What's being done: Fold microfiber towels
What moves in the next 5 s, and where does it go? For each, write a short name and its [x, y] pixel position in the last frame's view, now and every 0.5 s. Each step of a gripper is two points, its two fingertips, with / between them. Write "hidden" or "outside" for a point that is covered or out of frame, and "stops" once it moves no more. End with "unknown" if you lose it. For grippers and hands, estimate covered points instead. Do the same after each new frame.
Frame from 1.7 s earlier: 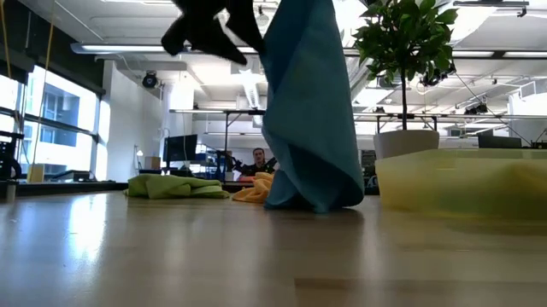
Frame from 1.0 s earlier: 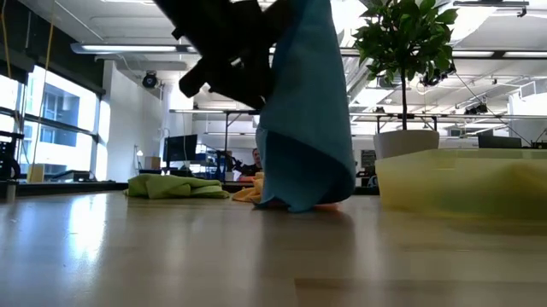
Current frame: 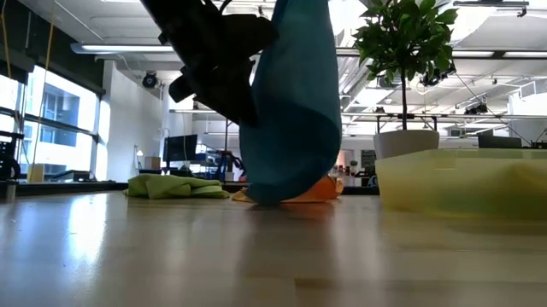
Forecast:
blue microfiber towel: [293, 107] [297, 110] [297, 111] [279, 101] [261, 91] [247, 89] [245, 115] [220, 140] [218, 150] [218, 169] [218, 188]
robot's left gripper: [248, 125]/[254, 123] [252, 135]/[255, 134] [241, 104]/[241, 104] [172, 29]/[172, 29] [175, 18]/[175, 18] [174, 35]/[174, 35] [151, 66]/[151, 66] [62, 111]/[62, 111] outside [61, 124]/[61, 124] [89, 155]/[89, 155]
robot's right gripper: outside outside outside outside outside [315, 18]/[315, 18] [324, 58]/[324, 58] [358, 96]/[358, 96] [397, 91]/[397, 91] [346, 124]/[346, 124] [340, 140]/[340, 140]

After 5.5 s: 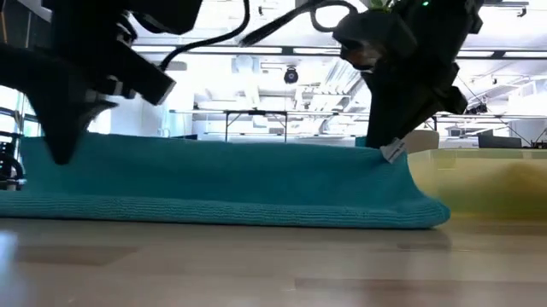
blue microfiber towel: [214, 182] [224, 192] [232, 191] [227, 197] [221, 203] [204, 209] [179, 216] [171, 222] [171, 222] [168, 222] [164, 223]
robot's left gripper: [67, 159]/[67, 159] [110, 163]/[110, 163] [122, 163]/[122, 164] [129, 162]/[130, 165] [114, 167]/[112, 170] [46, 204]/[39, 208] outside [16, 148]/[14, 137] outside outside outside
robot's right gripper: [368, 156]/[368, 156] [367, 157]/[367, 157] [374, 158]/[374, 158] [366, 155]/[379, 156] [348, 151]/[361, 155] [354, 151]/[367, 156] [343, 154]/[355, 157] [334, 168]/[346, 170] [341, 189]/[351, 189] [312, 205]/[323, 202] [296, 167]/[305, 168]

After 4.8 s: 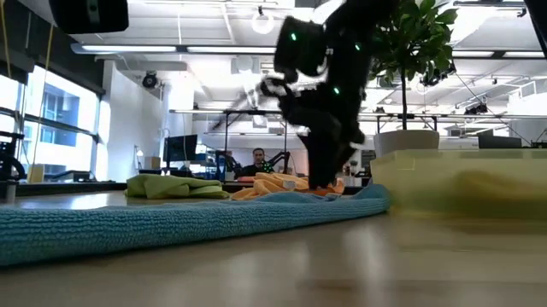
blue microfiber towel: [164, 223] [164, 223] [163, 223] [164, 222] [178, 214] [192, 200] [177, 196] [129, 201] [98, 194] [90, 205] [90, 215]
orange microfiber towel: [287, 189] [287, 189] [287, 189] [288, 189] [289, 187] [291, 185] [285, 186] [274, 188] stops
robot's right gripper: [312, 189]/[322, 188] [335, 189]/[340, 187] [327, 212]/[333, 211] [326, 211]/[326, 211] [338, 162]/[338, 162] [304, 130]/[304, 130] [215, 122]/[215, 122] [94, 112]/[95, 112] [16, 74]/[16, 74] outside outside

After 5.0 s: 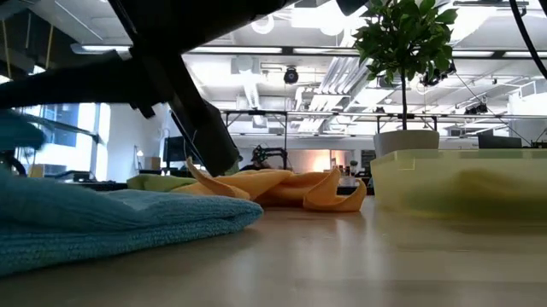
blue microfiber towel: [90, 215] [93, 222] [94, 225] [94, 225] [94, 224] [115, 222] [199, 196] [299, 164] [399, 133] [445, 142] [479, 162]
robot's right gripper: outside [25, 91]/[78, 139] [152, 158]/[183, 173] [166, 173]/[196, 184] [146, 213]/[174, 221] [192, 214]/[193, 214] [314, 108]/[314, 108] [319, 114]/[320, 114] [420, 96]/[420, 96] [510, 119]/[510, 119] [528, 132]/[536, 129]

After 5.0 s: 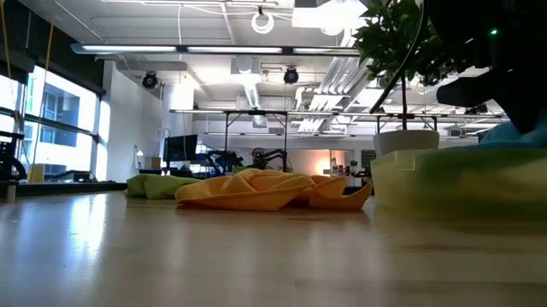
blue microfiber towel: [479, 162] [474, 174] stops
orange microfiber towel: [270, 191] [270, 191] [270, 191] [270, 191] [270, 191] [270, 193] [275, 186] [289, 136] [219, 136] [150, 136] [94, 139]
robot's left gripper: outside outside outside [261, 67]/[265, 58] [284, 152]/[288, 153] [279, 192]/[284, 193] [286, 159]/[286, 158] outside outside outside outside
robot's right gripper: [528, 132]/[536, 129] outside [420, 56]/[432, 68] [395, 19]/[397, 37] [390, 45]/[391, 57] [394, 71]/[396, 78] [391, 77]/[393, 82] [353, 41]/[352, 47] outside/[331, 12] outside outside/[323, 12]

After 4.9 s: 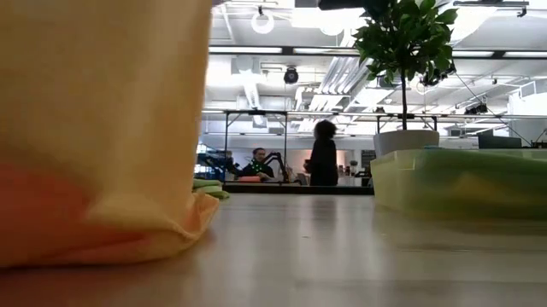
orange microfiber towel: [94, 136] [92, 152] [92, 187] [96, 203] [124, 192] [172, 174] [220, 156] [249, 143] [266, 132] [283, 122] [302, 118]
robot's left gripper: outside outside outside outside outside outside outside outside [280, 7]/outside outside outside
robot's right gripper: outside/[320, 4] outside/[324, 15] [283, 51]/[286, 66] [187, 119]/[196, 136] [158, 188]/[171, 193] [192, 211]/[193, 211] [244, 75]/[244, 75] outside outside outside outside

